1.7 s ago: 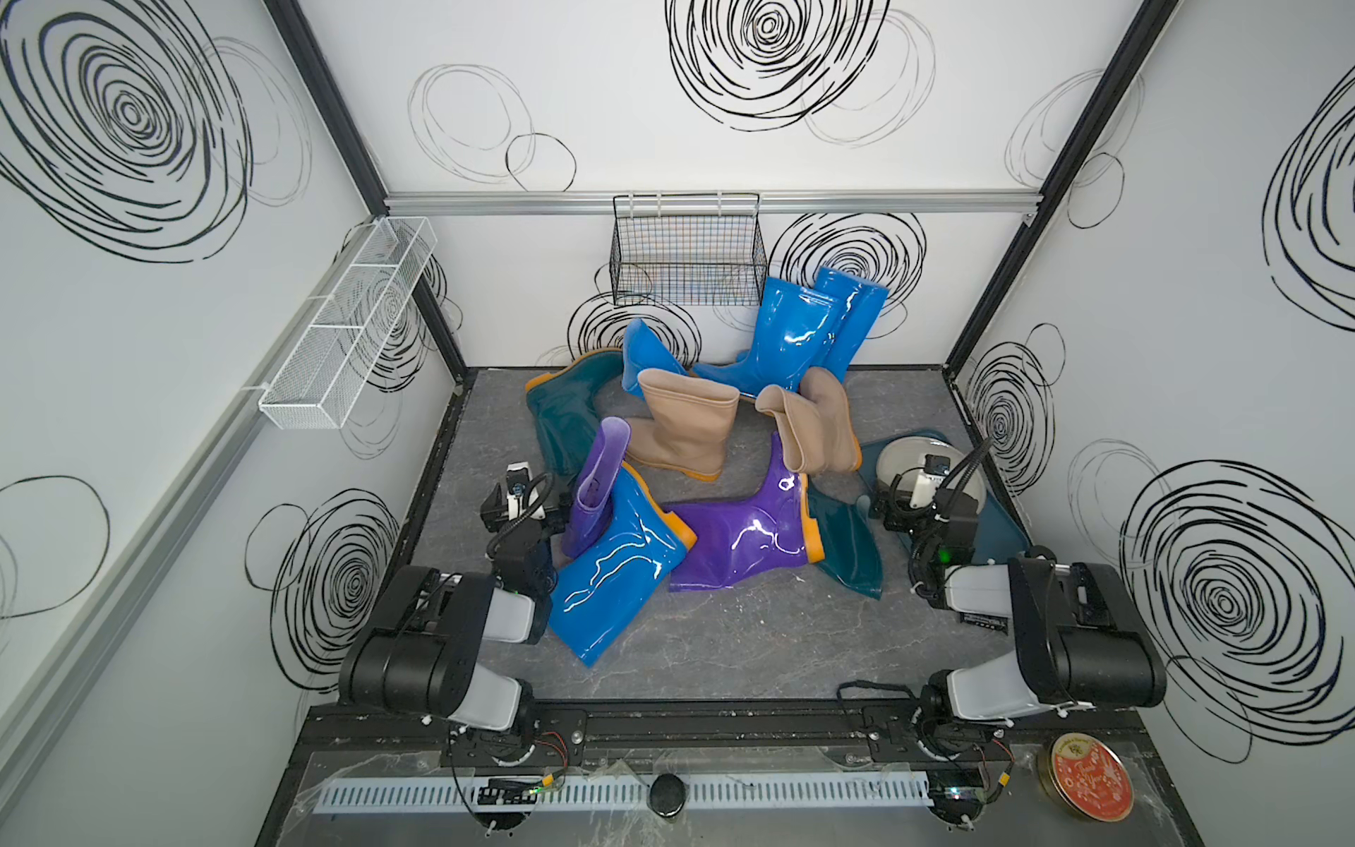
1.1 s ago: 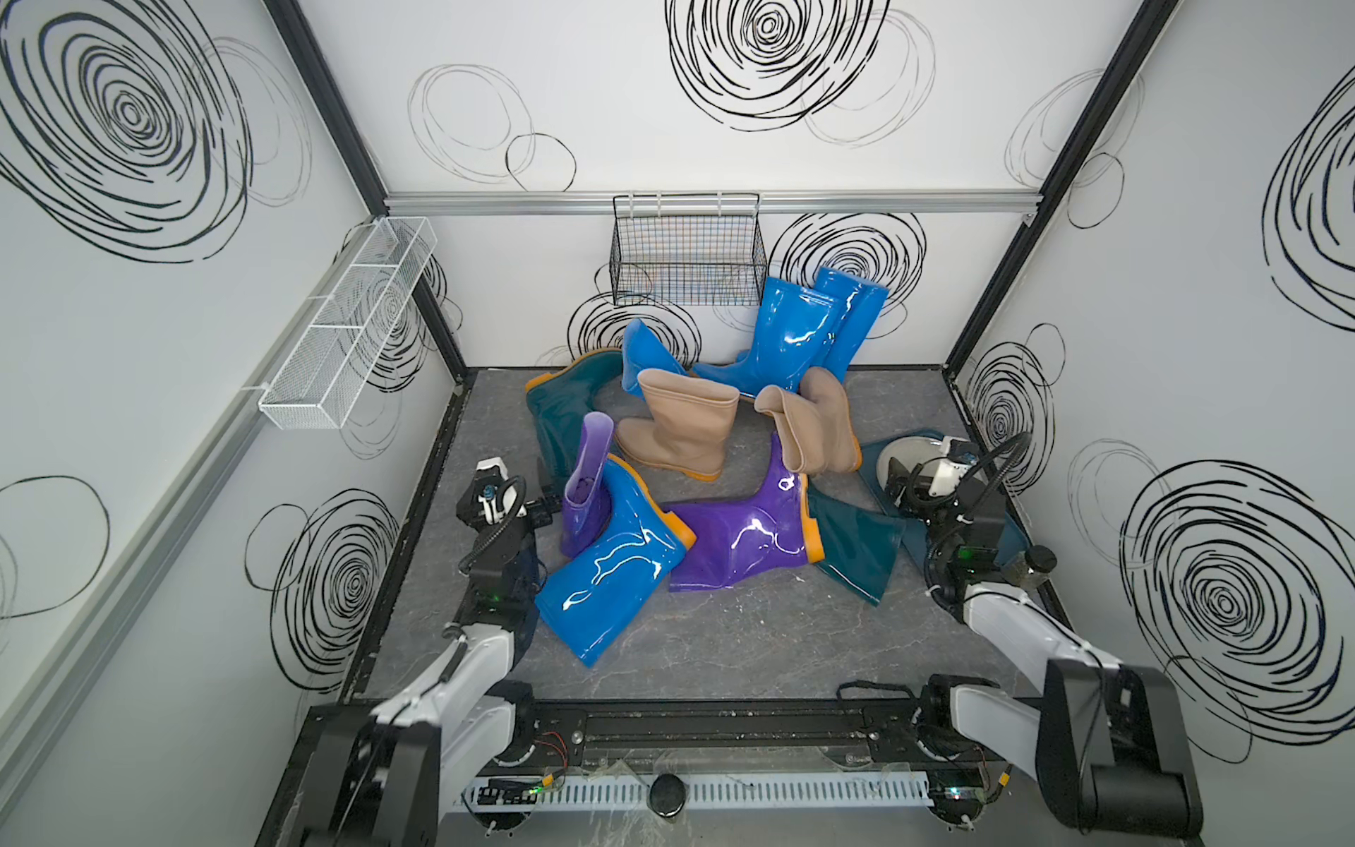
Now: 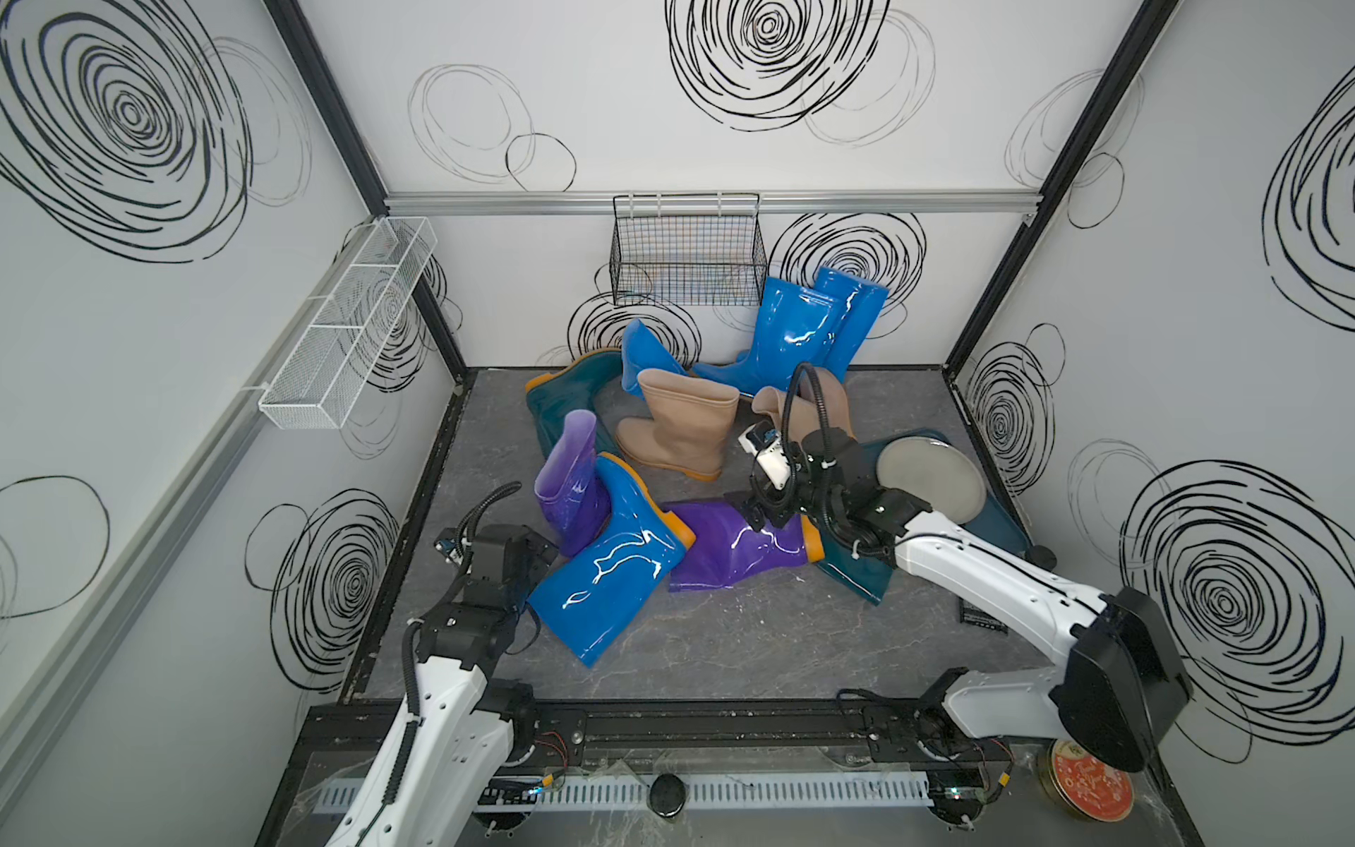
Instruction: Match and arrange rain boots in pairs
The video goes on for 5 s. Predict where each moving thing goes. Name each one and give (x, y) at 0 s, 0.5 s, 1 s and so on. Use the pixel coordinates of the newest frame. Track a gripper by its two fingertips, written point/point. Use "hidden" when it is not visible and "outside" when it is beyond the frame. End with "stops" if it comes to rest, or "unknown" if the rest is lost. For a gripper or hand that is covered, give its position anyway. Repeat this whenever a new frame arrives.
tall blue rain boot: (616, 565) (616, 565) (616, 565) (635, 562) (670, 512) (672, 490) (666, 489) (658, 493) (634, 504) (627, 533) (631, 532)
robot's left gripper: (502, 586)/(538, 538) (469, 532)/(520, 488) (477, 480)/(545, 452) (506, 447)/(579, 430) (561, 443)/(630, 439) (579, 486)/(641, 489) (549, 474)/(614, 474) (584, 488)/(633, 489) (611, 485)/(614, 485) (620, 520)/(623, 520) (605, 501)/(621, 498)
robot's right gripper: (724, 499)/(758, 462) (649, 522)/(672, 489) (633, 521)/(648, 503) (661, 520)/(672, 510) (710, 470)/(719, 467) (705, 459)/(712, 457) (700, 456)/(706, 455) (691, 458)/(696, 457) (661, 477)/(677, 472) (658, 477)/(683, 468) (647, 482)/(669, 474)

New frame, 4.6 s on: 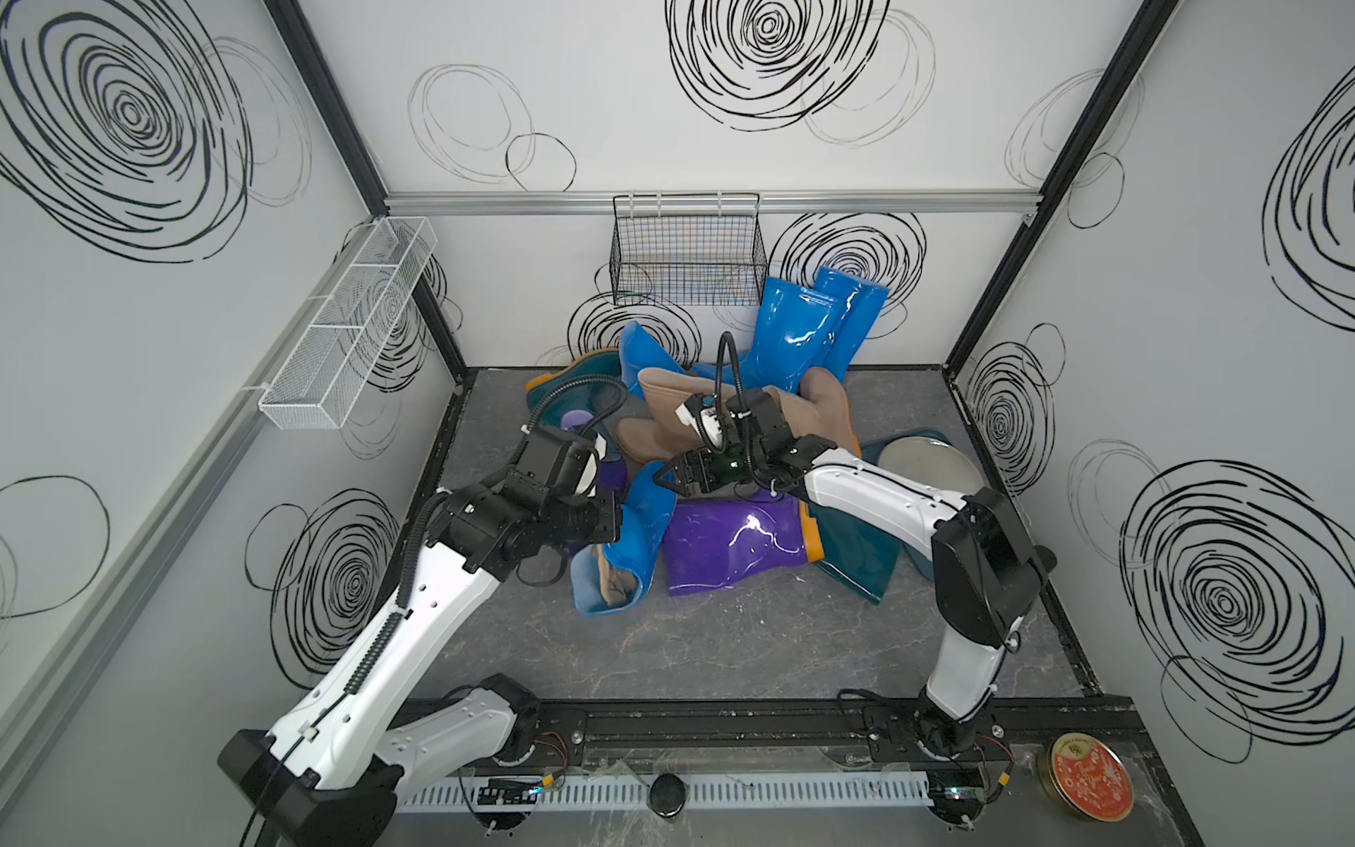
tall blue rain boot: (627, 540) (632, 530) (642, 522) (651, 526) (652, 527) (650, 525) (649, 528) (638, 531) (635, 530) (637, 533) (614, 536)
purple rain boot: (584, 485) (583, 487) (582, 489) (579, 487) (573, 489) (537, 498) (531, 504) (531, 504) (523, 500) (503, 488) (504, 485)
robot's left gripper: (616, 515)/(620, 515) (597, 495)/(629, 487) (558, 422)/(620, 414) (517, 462)/(579, 456) (551, 461)/(554, 461) (502, 457)/(505, 457) (478, 443)/(526, 432) (505, 435)/(560, 427) (566, 451)/(631, 452) (618, 507)/(677, 512) (577, 524)/(588, 523)
robot's right gripper: (656, 478)/(682, 469) (647, 485)/(671, 477) (660, 446)/(688, 433) (643, 466)/(680, 447) (647, 480)/(684, 465) (647, 482)/(655, 478) (650, 482)/(656, 478) (628, 478)/(656, 464) (672, 425)/(716, 408) (755, 442)/(801, 429) (777, 449)/(818, 437)

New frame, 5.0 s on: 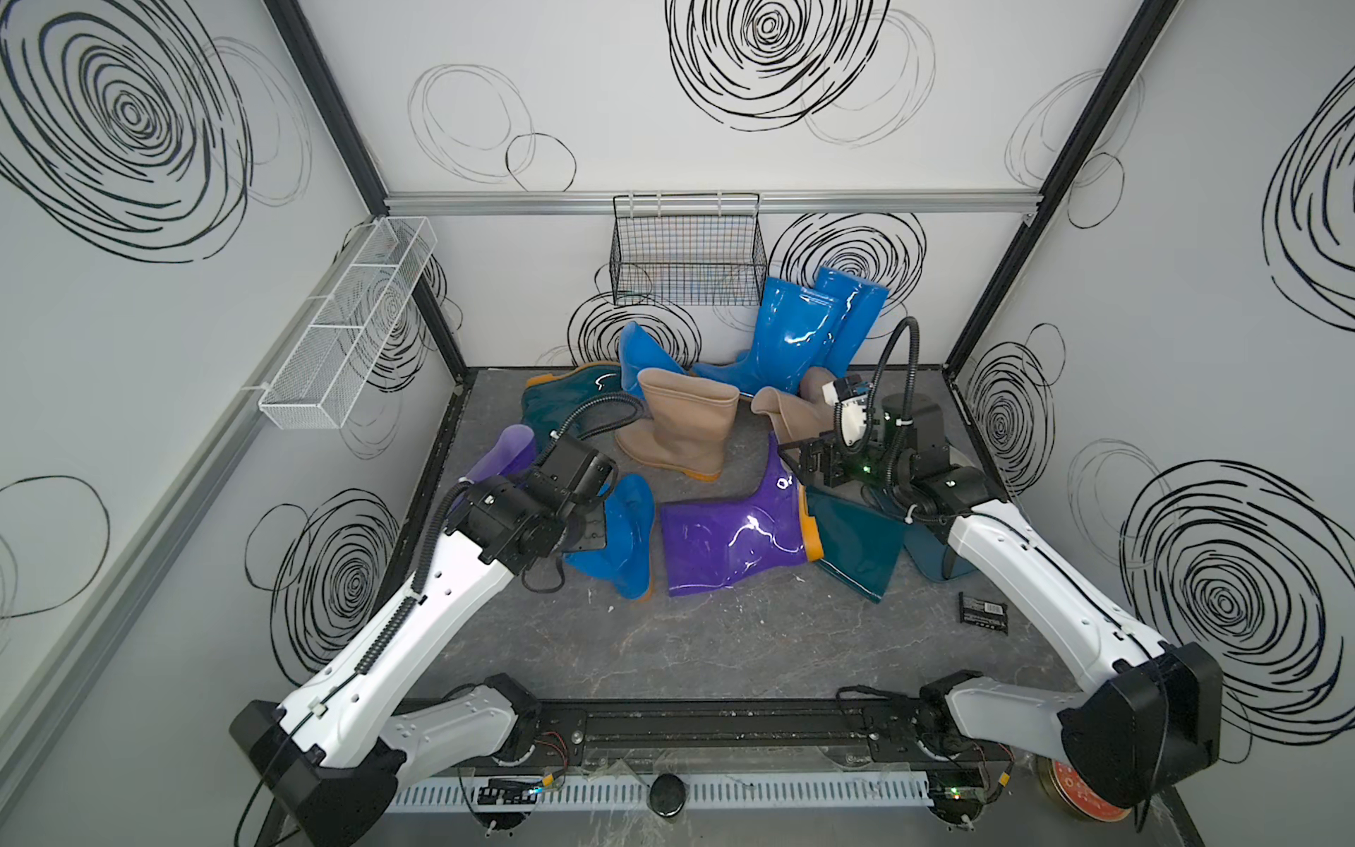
blue rain boot: (777, 347) (777, 347) (777, 347) (777, 347) (779, 347) (787, 343) (833, 308) (863, 314) (880, 326) (929, 354) (919, 370)
robot's left gripper: (572, 525)/(582, 524) (562, 529)/(565, 529) (606, 509)/(610, 510) (604, 511)/(608, 511) (606, 509)/(610, 509) (601, 512)/(605, 512) (598, 514)/(602, 515) (602, 514)/(605, 514) (605, 513)/(609, 513) (615, 505)/(619, 505) (616, 504)/(620, 504)
robot's right gripper: (779, 450)/(820, 437) (801, 430)/(841, 426) (824, 369)/(866, 376) (809, 352)/(844, 357) (791, 345)/(812, 344) (804, 342)/(805, 342) (861, 288)/(862, 288) (877, 306)/(879, 307) (900, 309)/(902, 310) (936, 345)/(939, 346) (929, 363)/(931, 364)

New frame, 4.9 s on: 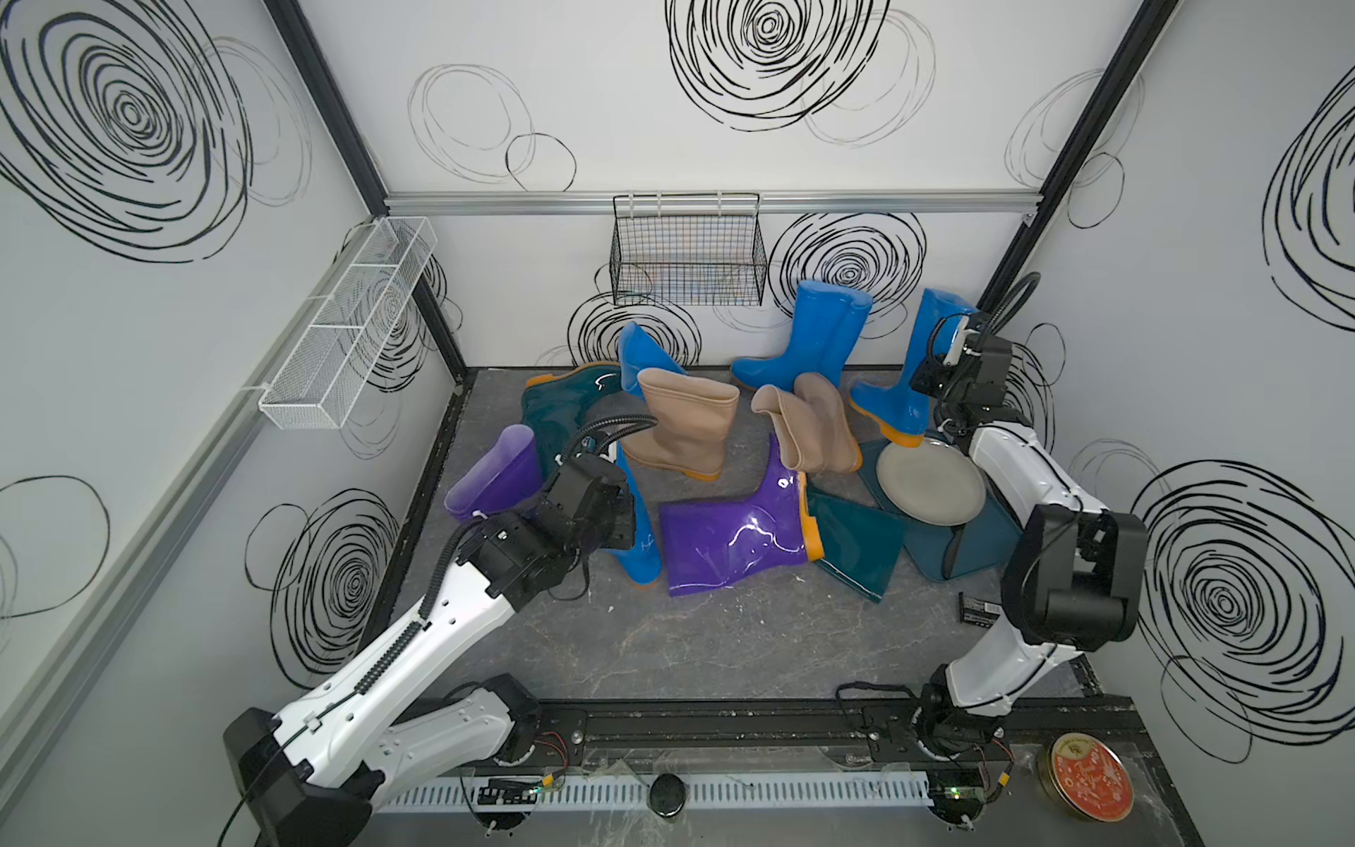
blue rain boot: (921, 371) (906, 368) (891, 381) (882, 388) (881, 389) (881, 387) (879, 383) stops
robot's right gripper: (932, 359)/(935, 360) (908, 358)/(920, 361) (903, 344)/(953, 353) (842, 288)/(895, 282) (826, 322)/(874, 320) (837, 313)/(873, 316) (841, 322)/(844, 322) (836, 298)/(882, 291) (831, 285)/(878, 277) (826, 305)/(855, 296) (825, 309)/(827, 308)

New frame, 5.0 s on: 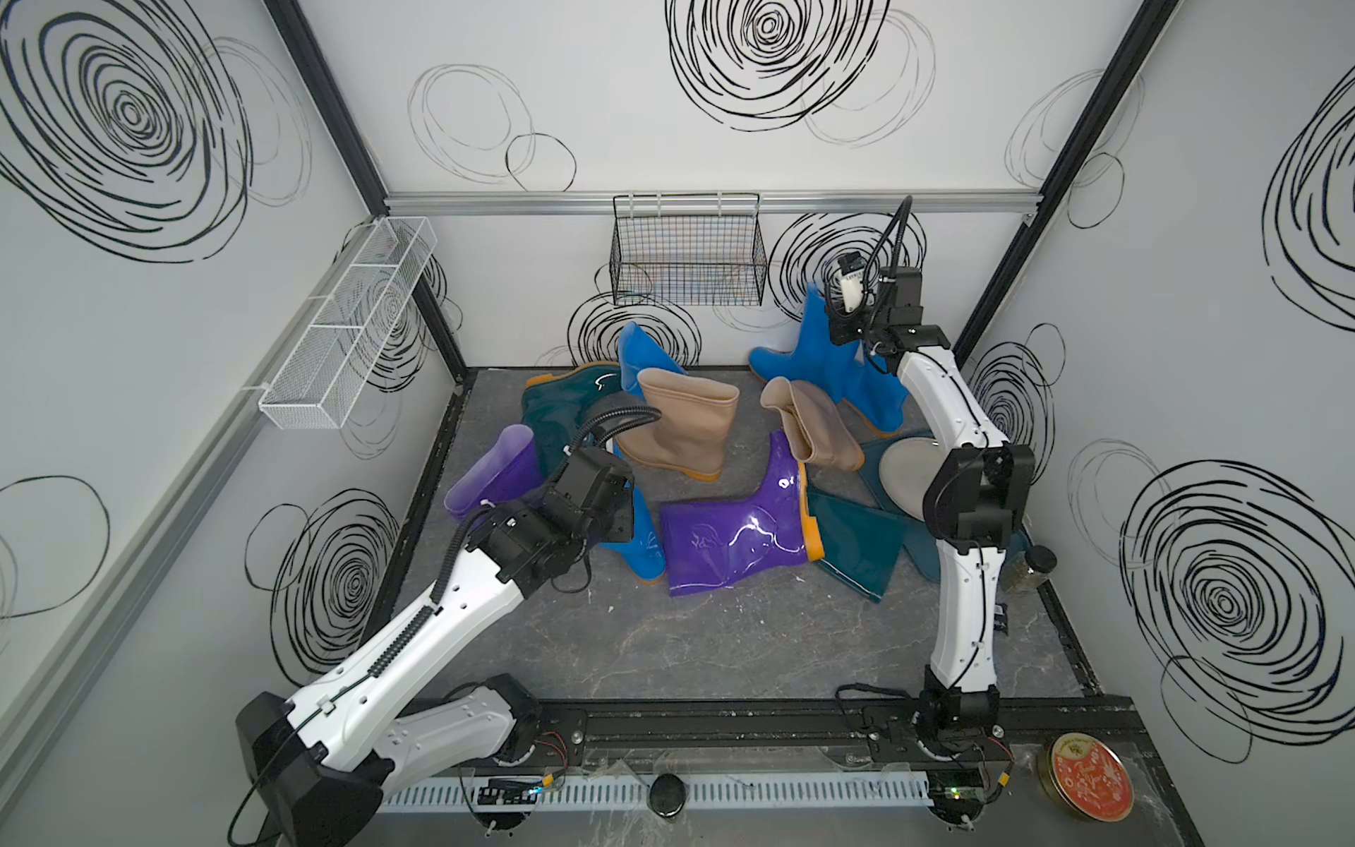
tall blue rain boot: (627, 521) (627, 521) (627, 521) (627, 521) (625, 521) (612, 522) (591, 525) stops
tall blue rain boot: (815, 349) (819, 346) (841, 332) (840, 324) (853, 326) (815, 370) (730, 438) (699, 474) (667, 510) (651, 531) (641, 545)
robot's left gripper: (610, 500)/(614, 500) (609, 502)/(613, 502) (609, 502)/(612, 502) (608, 500)/(612, 500) (608, 499)/(611, 499) (591, 497)/(595, 497) (568, 514)/(571, 514) stops
robot's right gripper: (826, 309)/(829, 307) (818, 310)/(820, 309) (846, 277)/(850, 276) (869, 227)/(873, 227) (882, 212)/(887, 212) (845, 238)/(849, 236) (736, 316)/(740, 314) (687, 397)/(691, 395) (616, 433)/(620, 431) (592, 446)/(595, 445) (593, 467)/(621, 462)

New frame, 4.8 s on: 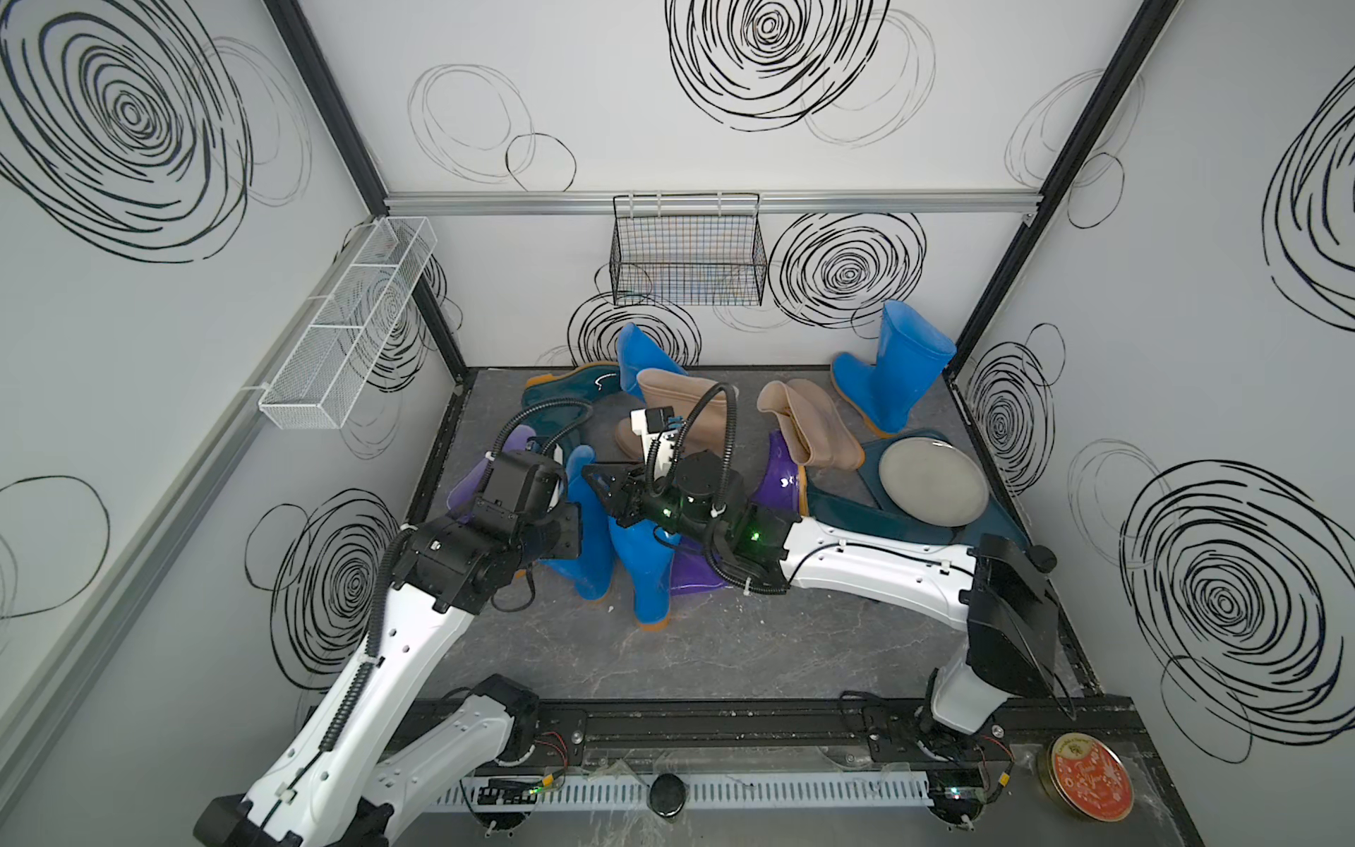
tall blue rain boot: (580, 525) (584, 531) (588, 537) (594, 549) (597, 563) (599, 569) (602, 570) (606, 569) (608, 565) (611, 559) (619, 549)
purple rain boot with orange sole: (747, 527) (747, 527) (747, 527) (747, 527) (747, 527) (747, 527) (747, 527) (747, 527) (747, 527) (752, 527) (794, 522)
beige rain boot: (813, 426) (813, 426) (813, 426) (813, 426) (813, 426) (813, 426) (813, 426) (813, 426) (813, 426) (813, 424) (843, 415)
dark teal rain boot: (847, 536) (847, 536) (847, 536) (847, 536) (847, 536) (847, 536) (847, 536) (847, 536) (847, 536) (853, 533) (893, 528)
round grey plate: (929, 481) (929, 481) (929, 481) (929, 481) (929, 481) (929, 481) (929, 481) (929, 481) (929, 481) (932, 481) (957, 468)
robot's left gripper: (564, 518)/(567, 518) (561, 522)/(564, 522) (576, 529)/(579, 529) (585, 539)/(588, 538) (570, 546)/(601, 541) (582, 529)/(643, 528) (597, 529)/(645, 532) (596, 523)/(654, 527) (621, 524)/(629, 524) (634, 505)/(639, 507) (654, 500)/(659, 502)
robot's right gripper: (586, 466)/(599, 463) (597, 461)/(640, 452) (630, 452)/(679, 437) (644, 459)/(690, 447) (644, 471)/(688, 460) (647, 486)/(686, 477) (628, 518)/(665, 510) (624, 518)/(665, 507) (655, 515)/(699, 505) (694, 518)/(734, 511) (753, 503)/(795, 500)

